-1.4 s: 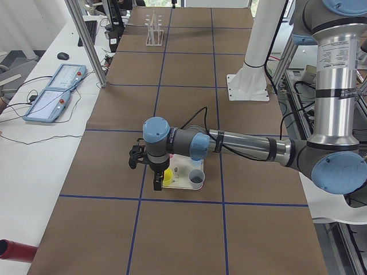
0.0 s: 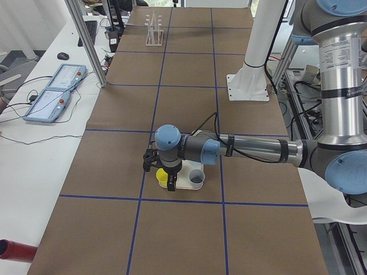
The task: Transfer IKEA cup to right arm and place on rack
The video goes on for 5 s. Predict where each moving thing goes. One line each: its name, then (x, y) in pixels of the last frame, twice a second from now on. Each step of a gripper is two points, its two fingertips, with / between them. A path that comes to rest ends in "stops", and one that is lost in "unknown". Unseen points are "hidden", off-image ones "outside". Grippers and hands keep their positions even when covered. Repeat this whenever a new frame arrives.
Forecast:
yellow cup: (163, 177) (164, 177) (165, 177) (166, 178) (166, 177) (167, 176) (163, 154) (160, 132) (156, 110) (158, 88) (161, 66)
robot's left gripper: (173, 188)/(175, 169) (173, 190)/(175, 172) (164, 192)/(165, 174) (163, 194)/(165, 176) (165, 195)/(167, 179) (165, 182)/(165, 181) (159, 162)/(159, 162) (157, 143)/(157, 142) (157, 114)/(157, 113) (160, 92)/(160, 91) (167, 69)/(167, 69)
robot's right gripper: (176, 10)/(178, 6) (176, 12)/(177, 9) (177, 13)/(178, 10) (177, 15)/(178, 12) (177, 15)/(178, 12) (177, 16)/(178, 12) (175, 21)/(175, 17) (169, 27)/(170, 24) (165, 44)/(167, 40) (164, 57)/(168, 56) (168, 50)/(172, 58)

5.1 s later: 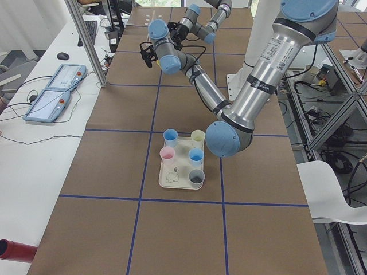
yellow cup: (161, 62) hidden hidden hidden hidden (181, 20) (181, 21) (172, 31) (162, 41) (152, 37) (146, 21)
robot's left gripper: (168, 65)/(168, 65) (175, 49)/(175, 49) (179, 37)/(179, 37) (184, 30)/(184, 30) (186, 28)/(185, 28) (187, 27)/(186, 27) (187, 28)/(186, 26) (188, 33)/(178, 23) (174, 51)/(163, 36) (163, 67)/(154, 52) (155, 85)/(147, 70)
robot's right gripper: (169, 48)/(174, 57) (176, 31)/(180, 46) (178, 23)/(182, 39) (179, 18)/(183, 35) (180, 15)/(183, 33) (179, 15)/(182, 32) (179, 17)/(181, 30) (178, 17)/(181, 30) (165, 33)/(166, 42) (150, 38)/(151, 39) (146, 23)/(146, 19)

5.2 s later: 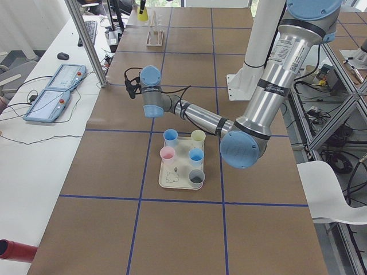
yellow cup: (143, 14) (143, 16) (144, 18) (144, 20) (145, 23) (146, 26) stops
pink cup: (167, 155) (167, 155) (167, 155) (167, 155) (167, 155) (167, 155) (167, 155) (167, 155) (167, 155) (167, 155) (162, 143)
robot's left gripper: (150, 95)/(144, 79) (148, 101)/(143, 86) (148, 101)/(143, 85) (148, 101)/(143, 85) (148, 104)/(143, 88) (150, 127)/(148, 110) (159, 155)/(158, 137) (166, 168)/(165, 152) (170, 171)/(169, 158) (170, 160)/(170, 158) (162, 152)/(162, 151)
robot's right gripper: (143, 17)/(143, 13) (138, 15)/(138, 10) (140, 18)/(140, 14) (143, 22)/(143, 18) (144, 23)/(144, 17) (145, 21)/(145, 16) (146, 19)/(147, 15) (148, 23)/(149, 19) (149, 24)/(150, 20) (150, 27)/(151, 23) (150, 30)/(151, 26)

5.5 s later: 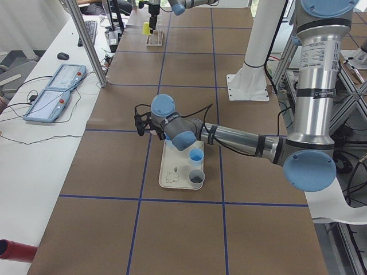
pink cup: (157, 130) (162, 90) (168, 50) (171, 26) (174, 19) (177, 18) (179, 17) (179, 17) (166, 23) (151, 29) (143, 20)
robot's left gripper: (158, 122)/(157, 121) (168, 76)/(168, 76) (173, 50)/(173, 49) (177, 32)/(176, 32) (179, 25)/(179, 25) (183, 23)/(182, 23) (185, 23)/(184, 22) (187, 24)/(182, 20) (181, 45)/(170, 32) (168, 73)/(161, 57) (157, 88)/(152, 72)
robot's right gripper: (154, 37)/(157, 34) (160, 37)/(165, 40) (166, 23)/(170, 34) (173, 15)/(176, 30) (178, 11)/(180, 28) (177, 9)/(180, 27) (177, 10)/(180, 27) (177, 12)/(179, 25) (165, 14)/(167, 27) (151, 26)/(152, 32) (140, 16)/(142, 17)

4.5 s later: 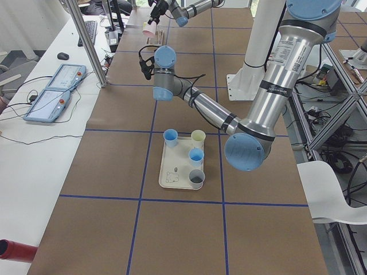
pink cup: (150, 30) (142, 19) (142, 16) (143, 14) (144, 15) (145, 16) (146, 17) (146, 19) stops
robot's left gripper: (166, 75)/(160, 59) (156, 89)/(152, 73) (151, 100)/(148, 84) (149, 105)/(147, 88) (150, 104)/(148, 88) (151, 105)/(148, 88) (151, 105)/(149, 89) (156, 117)/(153, 100) (164, 134)/(162, 118) (171, 142)/(168, 128) (174, 148)/(171, 137)
robot's right gripper: (150, 26)/(151, 32) (140, 15)/(141, 15) (144, 10)/(143, 6) (146, 13)/(146, 9) (145, 15)/(145, 11) (145, 17)/(145, 13) (146, 18)/(146, 14) (147, 21)/(147, 17) (147, 21)/(146, 16) stops

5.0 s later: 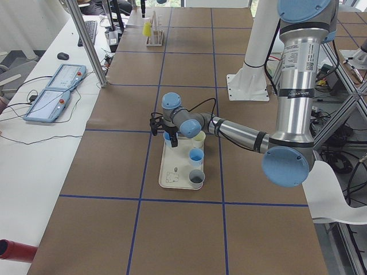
blue cup: (170, 138) (167, 124) (164, 109) (165, 90) (170, 65) (175, 41) (179, 27) (184, 24) (188, 21) (190, 21) (187, 20)
robot's left gripper: (174, 148)/(171, 136) (173, 145)/(173, 142) (170, 127)/(170, 127) (166, 94)/(166, 93) (173, 63)/(172, 62) (179, 40)/(179, 39) (183, 34)/(183, 34) (188, 29)/(188, 29) (194, 27)/(193, 27) stops
robot's right gripper: (145, 20)/(144, 15) (146, 16)/(146, 13) (152, 17)/(153, 15) (162, 31)/(164, 28) (169, 32)/(173, 35) (179, 21)/(181, 32) (188, 15)/(188, 30) (191, 12)/(192, 29) (190, 12)/(190, 29) stops

